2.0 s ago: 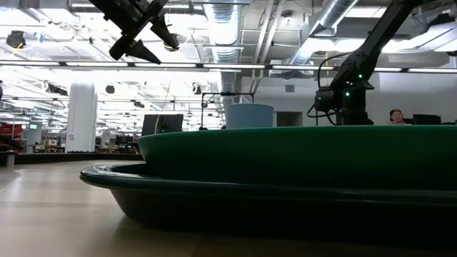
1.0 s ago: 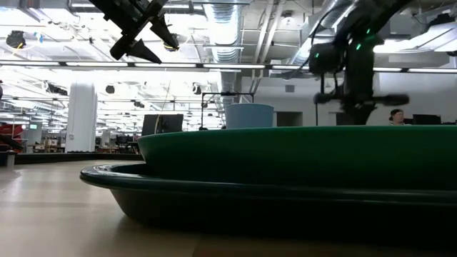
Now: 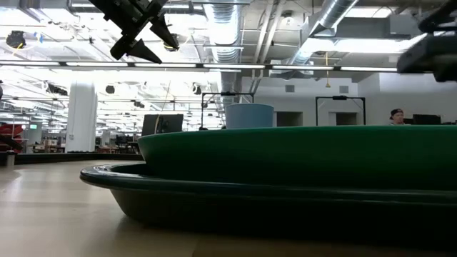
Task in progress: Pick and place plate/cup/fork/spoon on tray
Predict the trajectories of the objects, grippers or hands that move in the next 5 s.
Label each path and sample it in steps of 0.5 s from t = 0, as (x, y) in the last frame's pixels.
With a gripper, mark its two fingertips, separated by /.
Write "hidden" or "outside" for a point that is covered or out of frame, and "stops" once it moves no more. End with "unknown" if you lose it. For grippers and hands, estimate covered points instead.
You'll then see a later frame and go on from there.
robot's left gripper: (161, 62)/(176, 49) (161, 62)/(175, 49) (161, 62)/(175, 49) (161, 62)/(175, 49) (163, 60)/(177, 46) (162, 62)/(176, 48) (178, 11)/outside (162, 5)/outside (154, 28)/(149, 3) (148, 53)/(144, 31) (140, 69)/(137, 47)
robot's right gripper: outside outside outside outside outside (354, 9)/(360, 16) outside/(373, 1) outside outside (353, 53)/(354, 62) (361, 49)/(362, 56)

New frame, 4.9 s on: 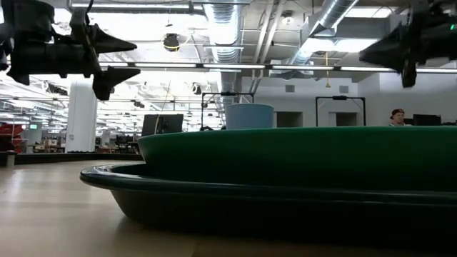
robot's left gripper: (141, 70)/(138, 48) (137, 93)/(140, 73) (137, 51)/(128, 25) (119, 51)/(104, 24) (119, 61)/(102, 36) (120, 61)/(103, 36) (122, 62)/(108, 39) stops
robot's right gripper: (358, 54)/(358, 61) (368, 43)/(369, 50) (372, 28)/(370, 37) (359, 56)/(357, 64) (355, 65)/(352, 72) (366, 64)/(360, 71) stops

